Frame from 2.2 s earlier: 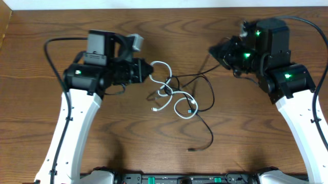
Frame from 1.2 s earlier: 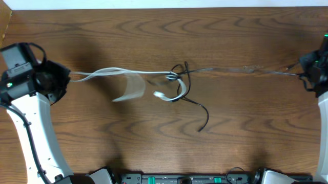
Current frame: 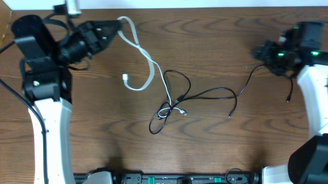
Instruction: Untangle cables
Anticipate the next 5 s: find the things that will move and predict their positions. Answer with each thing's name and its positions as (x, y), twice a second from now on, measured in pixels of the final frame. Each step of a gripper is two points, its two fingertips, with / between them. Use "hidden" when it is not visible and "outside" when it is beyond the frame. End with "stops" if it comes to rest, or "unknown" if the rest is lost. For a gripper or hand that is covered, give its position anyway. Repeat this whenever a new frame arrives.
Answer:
white cable: (146, 71) (151, 67) (149, 66) (151, 68) (153, 68) (153, 55) (190, 56) (180, 64) (170, 74) stops
thin black cable: (226, 92) (226, 91) (228, 88) (225, 88) (212, 93) (208, 97) (213, 106) (212, 106) (212, 108) stops
black cable with wide USB plug: (188, 99) (187, 96) (183, 93) (183, 90) (182, 87) (186, 82) (195, 83) (190, 84) (191, 88) (191, 90) (188, 92)
robot's left gripper: (121, 24)/(121, 23) (129, 15)/(129, 14) (128, 18)/(128, 17) (129, 21)/(129, 20) (132, 36)/(132, 35) (111, 68)/(112, 66) (111, 79)/(118, 69) (139, 81)/(146, 71) (162, 81)/(171, 74) (171, 78)/(179, 73) (169, 78)/(169, 78)
robot's right gripper: (250, 52)/(263, 62) (172, 72)/(188, 63) (147, 87)/(158, 77) (150, 79)/(161, 71) (156, 65)/(156, 65) (182, 36)/(182, 36) (190, 32)/(190, 32) (180, 35)/(180, 35) (173, 38)/(173, 38) (168, 41)/(168, 41) (175, 40)/(175, 40)

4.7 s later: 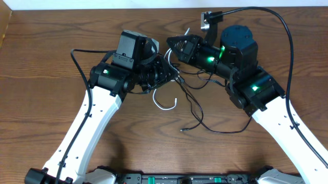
white cable: (169, 75) (159, 78) (121, 90) (121, 92) (130, 93) (140, 94) (148, 96) (146, 95) (144, 93) stops
thin black cable: (212, 109) (204, 111) (177, 116) (160, 117) (161, 117) (162, 118) (163, 118) (164, 103) (164, 85) (161, 79) (162, 83)
black cable with wide USB plug: (191, 90) (181, 94) (158, 100) (153, 102) (162, 93) (171, 85) (177, 78) (170, 81) (162, 84) (159, 89) (162, 90)
robot's left gripper: (173, 76)/(177, 74) (152, 83)/(153, 83) (117, 83)/(117, 82) (147, 67)/(148, 66) (169, 62)/(170, 62) (176, 67)/(176, 66) (134, 79)/(135, 79) (161, 54)/(161, 54) (165, 40)/(165, 40) (161, 26)/(161, 26) (158, 19)/(158, 18)
robot's right gripper: (168, 40)/(168, 40) (188, 43)/(188, 43) (214, 48)/(214, 48) (208, 48)/(212, 51) (189, 53)/(200, 57) (181, 57)/(181, 57) (207, 64)/(207, 64) (197, 59)/(219, 69) (173, 64)/(196, 63) (163, 72)/(177, 72) (165, 74)/(181, 75)

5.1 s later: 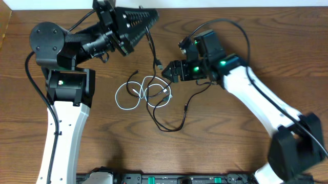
thin black cable: (162, 84) (155, 73) (155, 73) (154, 73) (155, 75) (161, 89) (163, 96) stops
robot's left gripper: (155, 12)/(155, 11) outside outside outside outside (123, 32)/(121, 13) (123, 61)/(128, 41) (138, 65)/(141, 43) (147, 64)/(149, 52) (147, 61)/(148, 55) (147, 63)/(148, 56)
robot's right gripper: (163, 74)/(178, 72) (149, 88)/(159, 76) (141, 87)/(150, 77) (144, 81)/(148, 78) (146, 80)/(146, 80) (148, 77)/(148, 77) (149, 79)/(149, 79) (145, 82)/(145, 82) (143, 82)/(143, 82) stops

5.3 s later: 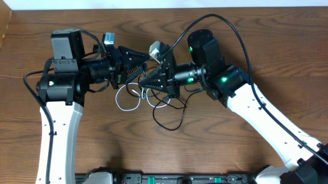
thin black cable: (162, 96) (162, 96) (161, 89) (155, 65) (147, 45) (144, 44) (146, 47) (136, 44) (128, 40) (131, 42) (132, 42)
black cable with wide USB plug: (161, 93) (161, 93) (160, 92) (158, 88) (155, 84) stops
robot's left gripper: (147, 65)/(149, 57) (149, 63)/(149, 62) (146, 57)/(146, 56) (136, 9)/(136, 8) outside outside outside outside outside stops
robot's right gripper: (141, 83)/(141, 83) (141, 85)/(141, 85) (141, 89)/(142, 82) (167, 82)/(182, 75) (172, 84)/(191, 77) (161, 76)/(181, 73) (166, 78)/(170, 78) (174, 80)/(174, 80) (175, 62)/(175, 62) (160, 76)/(160, 76) (162, 79)/(162, 79)

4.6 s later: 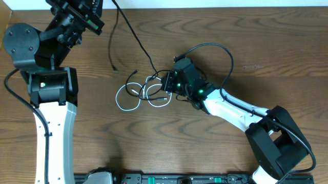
thin black cable: (131, 42) (134, 43) (139, 44) (144, 46) (142, 49) (133, 48) (126, 45) (120, 41) (112, 37) (116, 35) (121, 30)
black cable with wide USB plug: (153, 85) (153, 85) (153, 85) (152, 88) (151, 93) (152, 98) stops
robot's right gripper: (162, 80)/(162, 80) (166, 71)/(166, 71) (164, 55)/(164, 55) (162, 71)/(162, 71) (161, 82)/(161, 82) (168, 94)/(168, 94) (163, 99)/(163, 99) (160, 95)/(176, 97) (159, 94)/(178, 95) (159, 93)/(180, 92) (159, 90)/(181, 88)

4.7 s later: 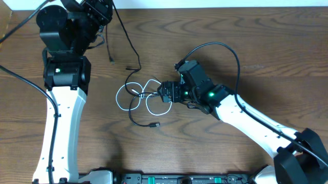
thin black cable: (120, 35) (121, 26) (122, 17) (118, 12) (93, 22) (62, 27) (51, 32) (56, 37) stops
black cable with wide USB plug: (152, 98) (152, 98) (152, 98) (154, 98) (160, 97) stops
robot's left gripper: outside outside outside outside (55, 3)/(56, 3) (17, 23)/(17, 23) (9, 28)/(12, 26) (9, 43)/(23, 29) outside/(4, 9) (86, 33)/(91, 14) (134, 68)/(156, 64)
robot's right gripper: (158, 90)/(180, 88) (159, 91)/(181, 89) (160, 92)/(181, 89) (161, 95)/(183, 93) (167, 104)/(190, 102) (167, 104)/(190, 102) (167, 104)/(190, 102) (167, 104)/(190, 102) (191, 87)/(213, 91) (218, 79)/(240, 88) (216, 80)/(237, 90)

